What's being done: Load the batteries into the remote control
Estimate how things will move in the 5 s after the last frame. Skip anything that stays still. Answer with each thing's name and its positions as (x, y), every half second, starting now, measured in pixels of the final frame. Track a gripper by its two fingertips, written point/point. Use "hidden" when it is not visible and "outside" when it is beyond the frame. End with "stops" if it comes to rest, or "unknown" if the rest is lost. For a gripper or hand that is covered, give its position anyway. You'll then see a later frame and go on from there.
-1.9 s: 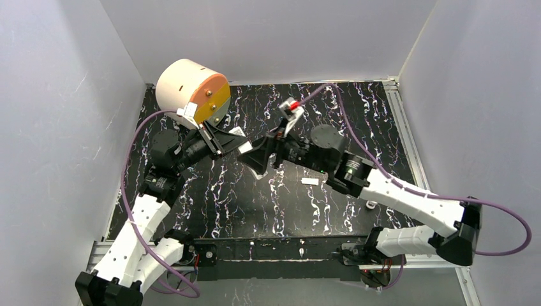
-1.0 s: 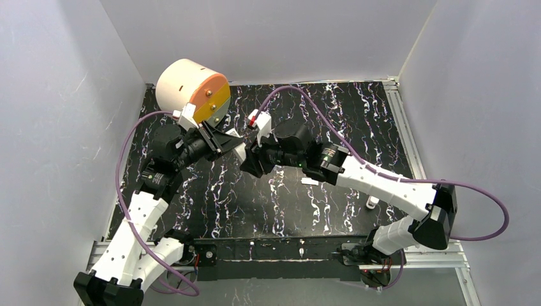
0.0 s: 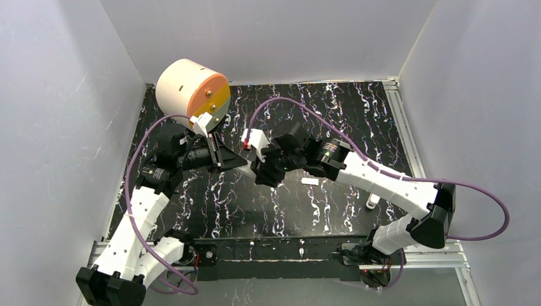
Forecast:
white remote control: (249, 171) (256, 179) (256, 187) (255, 194) (251, 197) stops
robot's left gripper: (245, 163)/(247, 162) (244, 169)/(246, 168) (244, 184)/(247, 183) (246, 188)/(250, 185) (235, 194)/(245, 189) (227, 194)/(244, 187) (226, 183)/(247, 176) (232, 183)/(252, 175) (241, 180)/(257, 172) (250, 179)/(261, 172) (259, 182)/(271, 174)
robot's right gripper: (255, 181)/(258, 170) (272, 173)/(286, 156) (306, 170)/(323, 166) (309, 178)/(325, 169) (307, 189)/(317, 175) (307, 186)/(312, 176) (307, 186)/(313, 175) (308, 186)/(312, 179) (309, 190)/(312, 185) (309, 189)/(311, 185) (301, 184)/(303, 180)

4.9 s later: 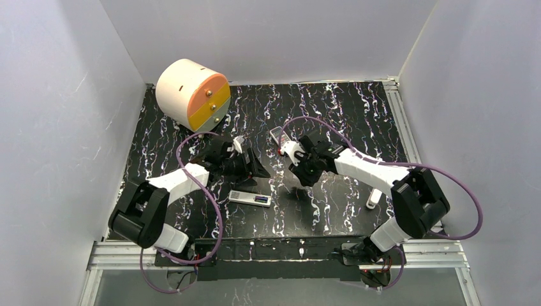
small white battery cover: hidden hidden hidden hidden hidden hidden (279, 158) (280, 154) (278, 152) (279, 160) (272, 184)
robot's left gripper: (257, 183)/(269, 176) (268, 184)/(278, 176) (276, 181)/(280, 177) (279, 182)/(280, 181) (280, 178)/(280, 178) (272, 162)/(273, 162) (274, 155)/(274, 154) (274, 151)/(274, 151) (273, 149)/(274, 149) (269, 162)/(274, 151) (228, 182)/(247, 173)
robot's right gripper: (302, 184)/(305, 180) (290, 185)/(292, 181) (285, 188)/(286, 184) (283, 189)/(285, 184) (280, 189)/(287, 175) (292, 156)/(304, 160) (285, 152)/(287, 157) (286, 152)/(289, 157) (284, 152)/(284, 152) (287, 155)/(287, 155) (275, 190)/(275, 190)

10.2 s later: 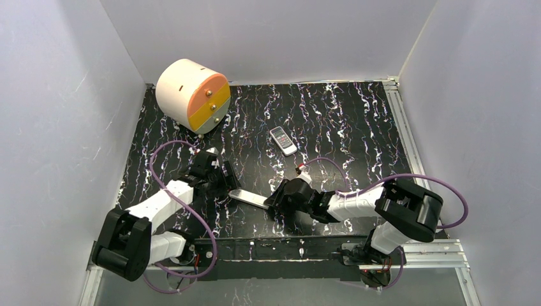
robot's right gripper: (265, 202)/(271, 205) (267, 202)/(271, 205) (269, 203)/(271, 204) (266, 202)/(270, 204) (261, 201)/(268, 203) (257, 198)/(269, 200) (263, 193)/(278, 195) (264, 194)/(273, 195) (264, 195)/(270, 195) (265, 194)/(269, 195) (264, 192)/(280, 194)

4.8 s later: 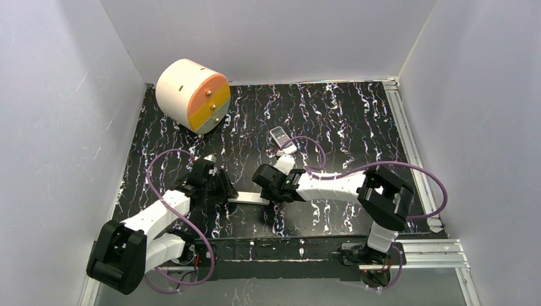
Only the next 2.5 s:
robot's left gripper: (228, 198)/(237, 194) (211, 185)/(233, 175) (181, 185)/(205, 171) (172, 189)/(197, 176) (174, 190)/(200, 179) (180, 188)/(206, 178)
robot's right gripper: (264, 193)/(271, 195) (257, 187)/(277, 176) (251, 206)/(259, 186) (251, 203)/(255, 192) (256, 181)/(262, 175) (257, 173)/(271, 165)

